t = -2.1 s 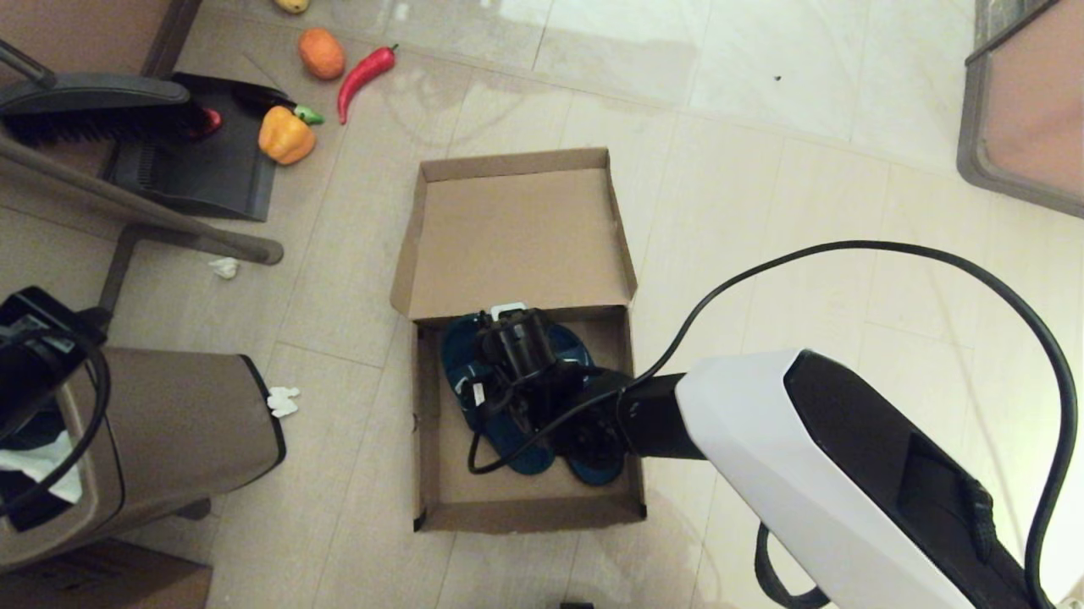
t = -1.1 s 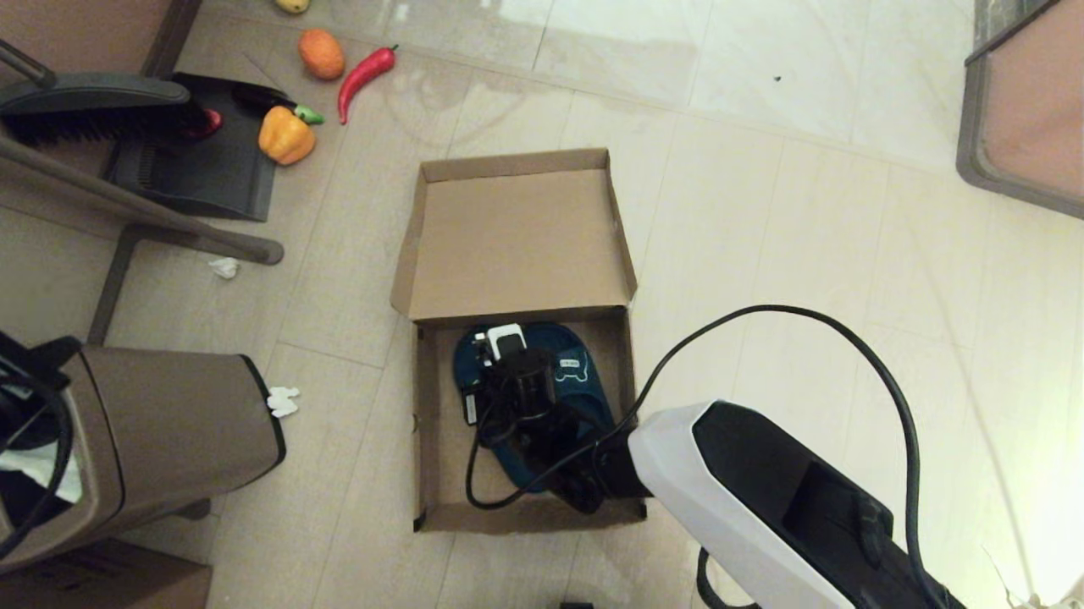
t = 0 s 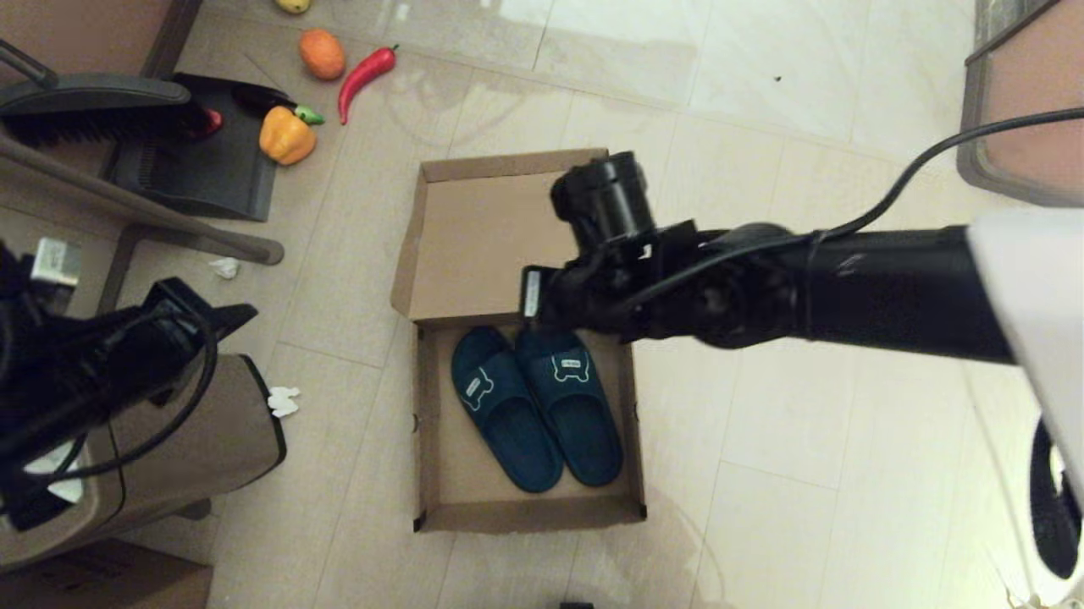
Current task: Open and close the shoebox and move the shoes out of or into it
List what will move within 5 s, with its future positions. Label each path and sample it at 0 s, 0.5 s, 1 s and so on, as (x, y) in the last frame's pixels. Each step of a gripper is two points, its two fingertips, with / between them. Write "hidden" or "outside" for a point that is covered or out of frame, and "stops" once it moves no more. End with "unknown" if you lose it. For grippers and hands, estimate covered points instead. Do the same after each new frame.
brown cardboard shoebox: (522, 342) (522, 342) (522, 342) (522, 342) (522, 342) (522, 343) (516, 358) (516, 385) (521, 392) stops
blue slipper with bear logo: (506, 408) (506, 408) (506, 408) (506, 408) (506, 408) (506, 409) (504, 422) (502, 443) (506, 452) stops
blue slipper with bear logo: (571, 403) (571, 403) (571, 403) (571, 403) (571, 403) (571, 403) (569, 413) (568, 433) (571, 445) stops
robot's left gripper: (243, 296)/(245, 294) (325, 254)/(326, 252) (355, 265)/(356, 263) (384, 269)/(385, 268) (406, 275)/(407, 274) (416, 299)/(417, 298) (413, 328)/(414, 327) (405, 354)/(405, 353) (398, 371)/(399, 370) (385, 358)/(386, 357) (371, 308)/(372, 306)
robot's right gripper: (542, 291)/(545, 291) (678, 272)/(680, 274) (670, 259)/(671, 261) (652, 264)/(652, 266) (631, 267)/(631, 269) (625, 288)/(626, 290) (613, 300)/(614, 302) (617, 324)/(618, 325) (648, 342)/(649, 344) (689, 316)/(690, 317) (703, 297)/(704, 299)

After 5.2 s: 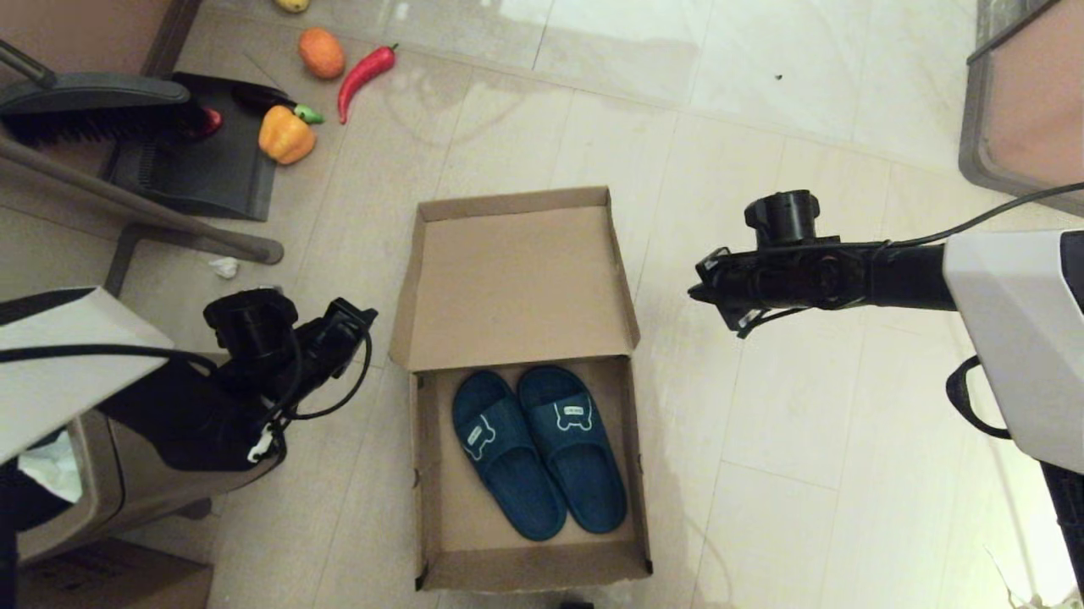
brown cardboard shoebox: (523, 391) (532, 392) (536, 393) (540, 394) (543, 381) (548, 355) (562, 320) (562, 314) (559, 310) stops
blue slipper with bear logo: (508, 453) (511, 455) (513, 456) (515, 457) (519, 452) (529, 445) (532, 427) stops
blue slipper with bear logo: (572, 448) (577, 451) (579, 453) (581, 455) (584, 448) (594, 442) (598, 427) (598, 424) stops
robot's left gripper: (377, 303)/(378, 301) (410, 303)/(411, 301) (428, 307)/(429, 306) (433, 309)/(434, 308) (434, 307)/(434, 306) (435, 293)/(436, 291) (438, 262)/(440, 261) (431, 242)/(432, 241) (431, 236)/(432, 235) (425, 218)/(426, 217) (378, 161)/(379, 158)
robot's right gripper: (695, 286)/(696, 288) (672, 275)/(673, 277) (656, 277)/(657, 278) (638, 289)/(639, 291) (634, 275)/(634, 277) (634, 258)/(634, 260) (653, 242)/(652, 244) (677, 225)/(676, 227) (675, 212)/(675, 215) stops

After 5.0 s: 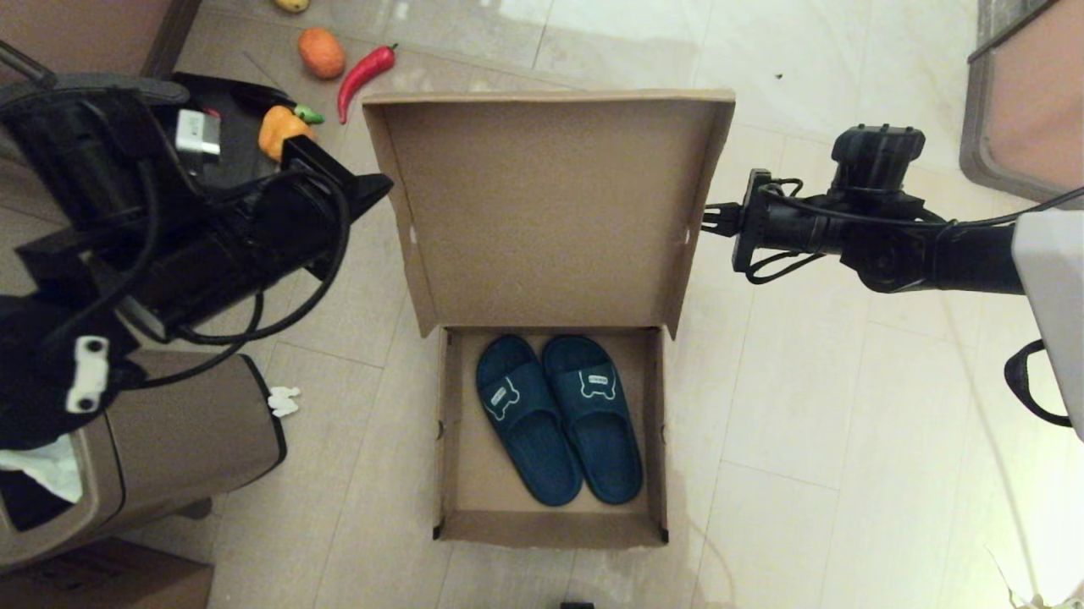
brown cardboard shoebox: (550, 310) (551, 340) (552, 370) (552, 400) (552, 430) (552, 442) stops
robot's left gripper: (378, 161)/(379, 158) (245, 105)/(246, 101) (308, 120)/(308, 117) (394, 186)/(394, 183) (394, 307)/(395, 305) (270, 367)/(272, 365) (166, 563)/(170, 562) outside outside outside outside
robot's right gripper: (677, 206)/(676, 209) (671, 216)/(671, 219) (685, 250)/(684, 253) (737, 330)/(737, 334) (852, 408)/(850, 412) (901, 510)/(903, 510) outside outside outside stops

